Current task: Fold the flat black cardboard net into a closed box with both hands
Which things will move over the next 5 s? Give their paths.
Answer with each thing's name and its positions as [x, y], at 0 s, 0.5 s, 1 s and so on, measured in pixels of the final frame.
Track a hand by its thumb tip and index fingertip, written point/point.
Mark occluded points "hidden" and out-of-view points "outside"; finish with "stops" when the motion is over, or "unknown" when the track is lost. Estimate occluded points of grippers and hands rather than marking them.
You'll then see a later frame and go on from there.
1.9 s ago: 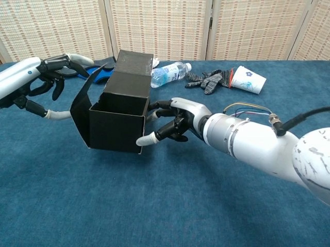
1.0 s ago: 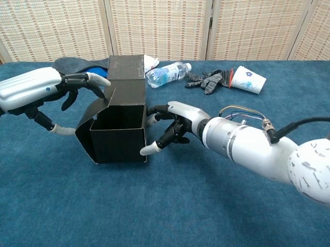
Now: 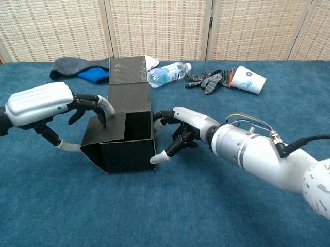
black cardboard box: [125, 124] [125, 127] [124, 127] [123, 127] [123, 129] [121, 128] [120, 128] [121, 128] [121, 130] [120, 131] [115, 130]
left robot hand: [83, 148]/[105, 126] [85, 152]/[105, 130] [84, 153]/[102, 131] [82, 154]/[101, 135] [84, 156]/[104, 137] [84, 158]/[105, 142] [84, 158]/[104, 144] [86, 157]/[105, 143] [89, 155]/[106, 141] [91, 154]/[110, 142] [91, 158]/[106, 149]
right robot hand: [151, 161]/[152, 119] [157, 165]/[154, 119] [162, 166]/[155, 113] [163, 170]/[154, 116] [165, 170]/[156, 116] [165, 166]/[157, 113] [161, 163]/[156, 110] [163, 144]/[161, 97] [170, 133]/[170, 89] [174, 130]/[175, 87] [176, 129]/[177, 87]

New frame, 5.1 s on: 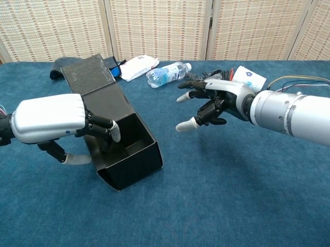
black cardboard box: [114, 130] [103, 128] [97, 129] [96, 128] [104, 127] [105, 127] [102, 125] [97, 124] [95, 124] [97, 122] [99, 123]
left robot hand: [91, 159]/[105, 151] [98, 160]/[105, 154] [103, 154]/[110, 149] [95, 142]/[110, 129] [80, 125]/[106, 100] [52, 93]/[75, 58] [37, 82]/[55, 42] [37, 82]/[53, 42] [35, 85]/[49, 42] [31, 85]/[45, 41] [29, 90]/[42, 44]
right robot hand: [176, 129]/[178, 86] [176, 129]/[179, 87] [178, 129]/[181, 87] [178, 131]/[180, 88] [178, 133]/[178, 89] [165, 147]/[159, 101] [142, 152]/[136, 109] [137, 145]/[137, 111] [132, 151]/[137, 111] [131, 169]/[134, 122] [133, 177]/[131, 128]

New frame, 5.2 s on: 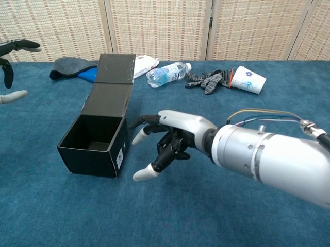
black cardboard box: [100, 124] [100, 124] [100, 124] [100, 124] [101, 122] [103, 121] [102, 111] [106, 105] [113, 104] [112, 101] [111, 99]
left robot hand: [27, 93]/[40, 46] [28, 134]/[51, 83] [52, 152]/[70, 103] [71, 163]/[83, 116] [79, 162]/[86, 117] [80, 158]/[86, 116] [79, 150]/[84, 105] [81, 146]/[87, 99] [89, 151]/[96, 102] [92, 151]/[98, 106] [93, 146]/[98, 103]
right robot hand: [133, 178]/[129, 128] [180, 99]/[175, 51] [191, 89]/[187, 41] [199, 84]/[195, 35] [201, 84]/[198, 36] [199, 85]/[200, 40] [184, 84]/[188, 55] [160, 75]/[167, 63] [131, 60]/[141, 55] [120, 54]/[130, 41] [129, 56]/[130, 37]

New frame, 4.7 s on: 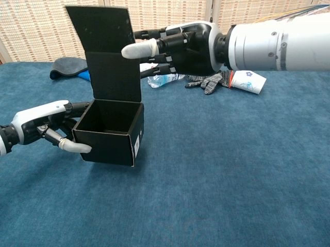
black cardboard box: [110, 100] [111, 98] [113, 99] [117, 103] [119, 110] [112, 128] [114, 135] stops
left robot hand: [91, 149]/[96, 105] [94, 143]/[99, 102] [91, 148]/[98, 102] [90, 153]/[99, 104] [92, 151]/[104, 104] [88, 147]/[102, 103] [94, 149]/[102, 106] [96, 151]/[103, 107] [91, 151]/[101, 106] [85, 139]/[88, 93] [79, 130]/[79, 84]
right robot hand: [122, 52]/[126, 36] [134, 59]/[132, 37] [137, 58]/[140, 33] [132, 66]/[141, 34] [120, 79]/[125, 41] [121, 118]/[99, 69] [127, 132]/[101, 83] [133, 138]/[109, 91] [131, 139]/[109, 92] [129, 138]/[105, 87] [130, 145]/[104, 92]

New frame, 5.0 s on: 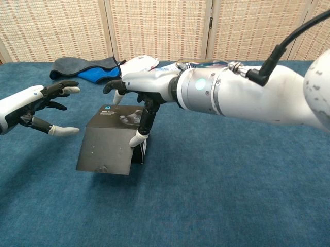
black cardboard box: [114, 138] [115, 140] [114, 139] [114, 140] [118, 138] [121, 134] [121, 129] [119, 127] stops
left robot hand: [79, 130]/[79, 84] [72, 128]/[71, 83] [71, 129]/[71, 84] [72, 127]/[72, 81] [70, 128]/[70, 82] [65, 122]/[64, 77] [58, 117]/[56, 74] [54, 117]/[51, 73] [52, 117]/[50, 72] [48, 112]/[46, 67] [16, 107]/[15, 55]
right robot hand: [130, 145]/[104, 92] [126, 152]/[102, 100] [117, 153]/[98, 98] [111, 152]/[94, 97] [123, 152]/[106, 101] [130, 146]/[115, 109] [130, 140]/[118, 113] [129, 138]/[117, 110] [126, 136]/[121, 116] [136, 113]/[122, 74] [238, 84]/[223, 54]

